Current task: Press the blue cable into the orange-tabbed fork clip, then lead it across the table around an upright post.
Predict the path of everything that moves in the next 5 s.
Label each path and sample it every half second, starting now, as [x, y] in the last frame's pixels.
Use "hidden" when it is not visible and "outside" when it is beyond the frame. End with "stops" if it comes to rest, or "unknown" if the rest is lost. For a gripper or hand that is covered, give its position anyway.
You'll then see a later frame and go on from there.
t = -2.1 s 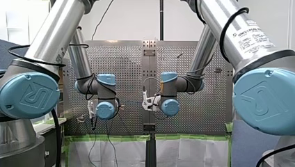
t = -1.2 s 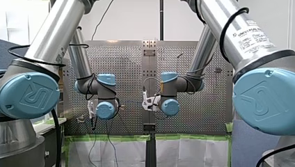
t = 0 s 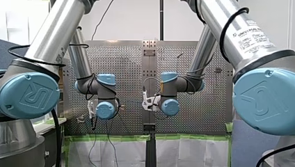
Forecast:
robot's left gripper: [116, 102] [116, 102] [116, 102] [116, 102] [116, 102] [116, 104] [116, 104] [116, 104] [116, 104] [114, 104] [109, 102]
robot's right gripper: [158, 98] [158, 98] [158, 98] [158, 98] [158, 98] [158, 98] [158, 98] [154, 108] [155, 125] [159, 110] [156, 96]

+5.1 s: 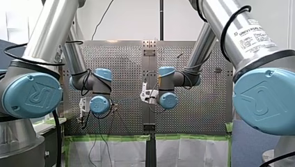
blue cable: [105, 128] [103, 130] [102, 134] [102, 136] stops
robot's left gripper: [108, 104] [102, 111] [101, 112] [103, 118] [108, 117] [106, 115] [105, 114] [105, 113] [104, 118] stops
robot's right gripper: [155, 94] [152, 101] [149, 109] [151, 118] [150, 116] stops

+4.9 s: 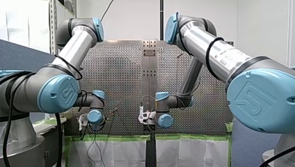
robot's left gripper: [102, 121] [103, 116] [104, 114] [105, 112] [104, 114] [104, 112] [102, 113] [101, 115] [104, 119] [103, 116] [107, 114]
robot's right gripper: [149, 115] [149, 114] [150, 114] [151, 114] [152, 118] [155, 116] stops

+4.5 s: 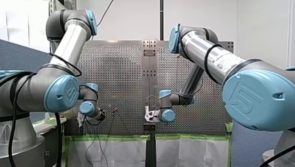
blue cable: [102, 134] [105, 133] [107, 131] stops
robot's left gripper: [103, 116] [107, 114] [110, 107] [108, 107] [108, 112] [109, 112] [110, 112] [110, 113] [110, 114] [116, 112] [119, 109]

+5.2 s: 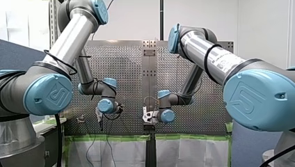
robot's left gripper: [120, 108] [121, 113] [122, 110] [121, 112] [120, 113] [122, 111] [122, 111] [124, 110] [125, 110] [127, 106] [130, 96]
robot's right gripper: [153, 116] [153, 116] [152, 116] [152, 116] [152, 116] [152, 116] [153, 116] [153, 116] [153, 116] [157, 113] [157, 104]

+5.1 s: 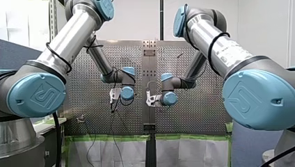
blue cable: [112, 126] [112, 122] [112, 119] [113, 116] [114, 113] [114, 111] [115, 109] [115, 108] [116, 107] [117, 106] [118, 105]
robot's left gripper: [131, 94] [133, 85] [134, 75] [137, 67] [138, 62] [141, 56] [143, 52] [145, 47] [149, 46] [152, 41] [155, 42]
robot's right gripper: [157, 101] [157, 88] [159, 73] [161, 56] [162, 46] [167, 42] [171, 39] [174, 36] [177, 35] [182, 35] [188, 36]

